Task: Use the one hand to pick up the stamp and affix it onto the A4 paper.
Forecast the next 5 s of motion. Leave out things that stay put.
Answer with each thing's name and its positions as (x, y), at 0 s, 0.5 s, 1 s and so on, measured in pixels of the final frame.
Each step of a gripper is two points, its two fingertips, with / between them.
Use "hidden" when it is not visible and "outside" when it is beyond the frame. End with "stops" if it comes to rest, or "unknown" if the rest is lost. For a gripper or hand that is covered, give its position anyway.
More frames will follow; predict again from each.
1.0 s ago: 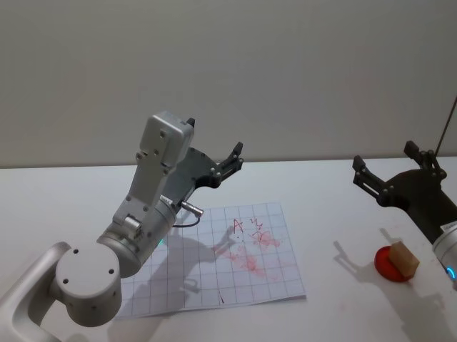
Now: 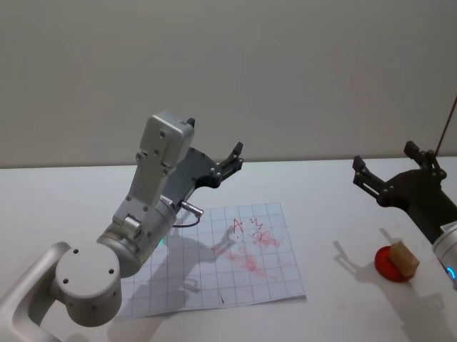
wooden stamp: (403, 259) (403, 259) (403, 259) (403, 259) (403, 259) (403, 259) (403, 259) (403, 259) (402, 256) (368, 224) (314, 211)
robot's right gripper: (356, 163)/(405, 149) (357, 164)/(405, 149) (377, 187)/(426, 173) (398, 229)/(447, 214) (399, 250)/(446, 233) (387, 259)/(431, 240) (383, 260)/(422, 243) (391, 256)/(410, 247) (393, 252)/(403, 248) (356, 219)/(366, 214) (301, 205)/(310, 199)

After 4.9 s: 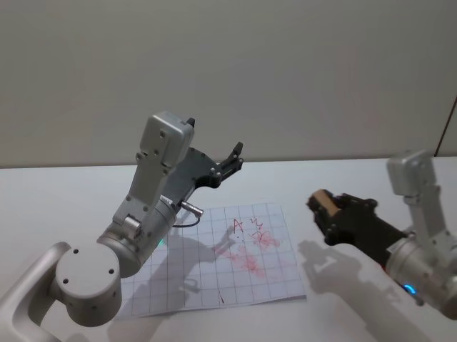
wooden stamp: (323, 207) (276, 226) (266, 257) (269, 268) (271, 258) (283, 221) (342, 205) (401, 190) (421, 214) (418, 230) (410, 241)
robot's right gripper: (311, 204)/(320, 199) (267, 222)/(274, 215) (256, 256)/(263, 248) (260, 270)/(267, 262) (262, 265)/(269, 258) (265, 206)/(273, 200) (324, 165)/(334, 160) (391, 186)/(401, 182) (411, 210)/(421, 206) (409, 227)/(418, 223) (399, 240)/(408, 235)

